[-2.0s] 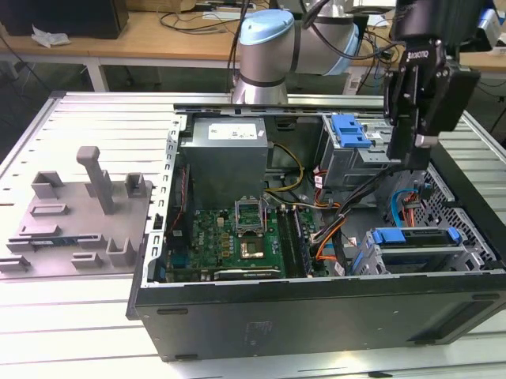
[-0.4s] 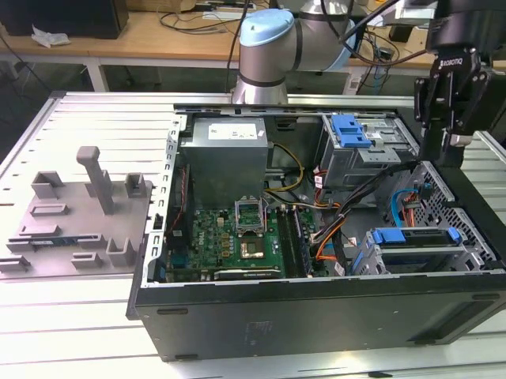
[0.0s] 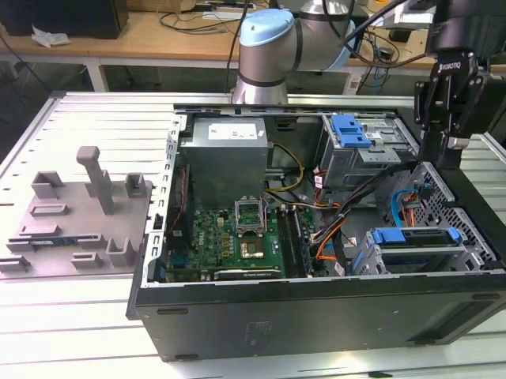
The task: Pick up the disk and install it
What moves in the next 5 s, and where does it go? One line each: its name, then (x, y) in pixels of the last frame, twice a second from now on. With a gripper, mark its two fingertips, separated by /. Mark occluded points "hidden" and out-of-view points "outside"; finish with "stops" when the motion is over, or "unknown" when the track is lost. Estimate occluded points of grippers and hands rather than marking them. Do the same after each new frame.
gripper: (430, 161)/(448, 168) (432, 167)/(448, 174) (432, 173)/(442, 177) (431, 176)/(441, 181) (428, 177)/(438, 182) (428, 179)/(437, 184) (424, 181)/(433, 186) (422, 183)/(431, 189) stops

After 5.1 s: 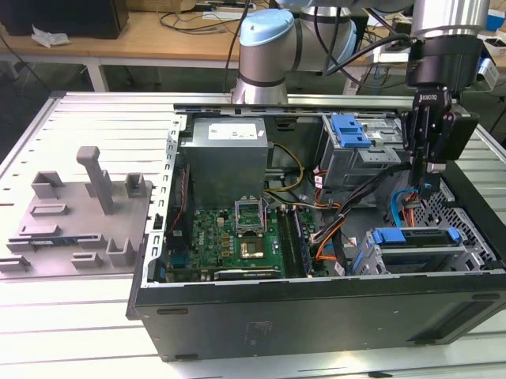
black SATA power connector with coloured wires: (425, 193) (424, 193) (424, 193) (425, 194) (428, 195) (431, 198) (432, 200) (432, 201) (433, 203) stops
gripper: (420, 184)/(429, 189) (420, 184)/(429, 189) (422, 186)/(426, 188) (423, 187)/(426, 188) (427, 190)/(430, 192) (432, 192)/(435, 193) (433, 194)/(436, 195) (432, 194)/(435, 196) (433, 196)/(435, 199) (434, 199)/(436, 202) (434, 202)/(437, 205)

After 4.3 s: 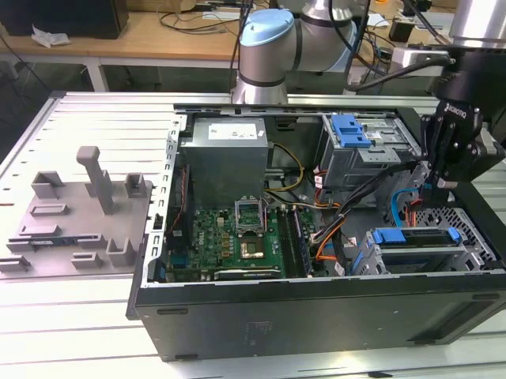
black SATA power connector with coloured wires: (433, 205) (434, 206) (434, 208) (434, 209) (434, 210) (436, 215) (438, 219) stops
gripper: (433, 198)/(436, 200) (434, 200)/(436, 203) (434, 204)/(437, 207) (433, 202)/(435, 206) (435, 205)/(437, 209) (437, 209)/(440, 213) (439, 213)/(442, 217) stops

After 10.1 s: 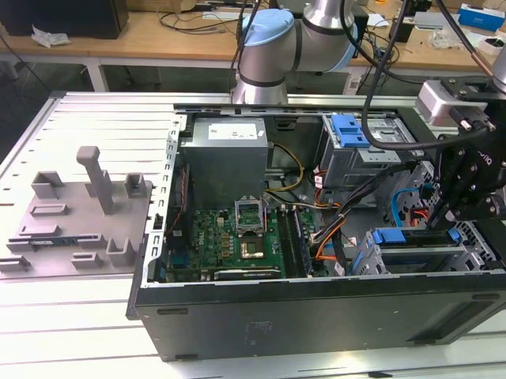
gripper: (438, 220)/(441, 225) (438, 221)/(440, 225) (438, 222)/(440, 226) (437, 222)/(439, 227) (437, 223)/(439, 228) (436, 225)/(439, 229) (436, 217)/(445, 233) (444, 203)/(456, 224) stops

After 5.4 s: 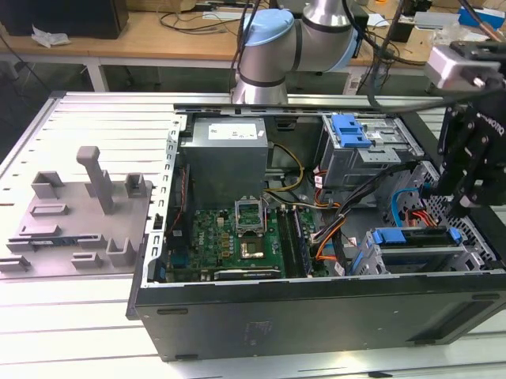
gripper: (442, 193)/(455, 212) (443, 192)/(457, 208) (438, 181)/(452, 195) (438, 183)/(454, 195) (434, 180)/(449, 191) (430, 182)/(444, 193) (428, 184)/(443, 194) (427, 181)/(441, 189) (425, 185)/(438, 193) stops

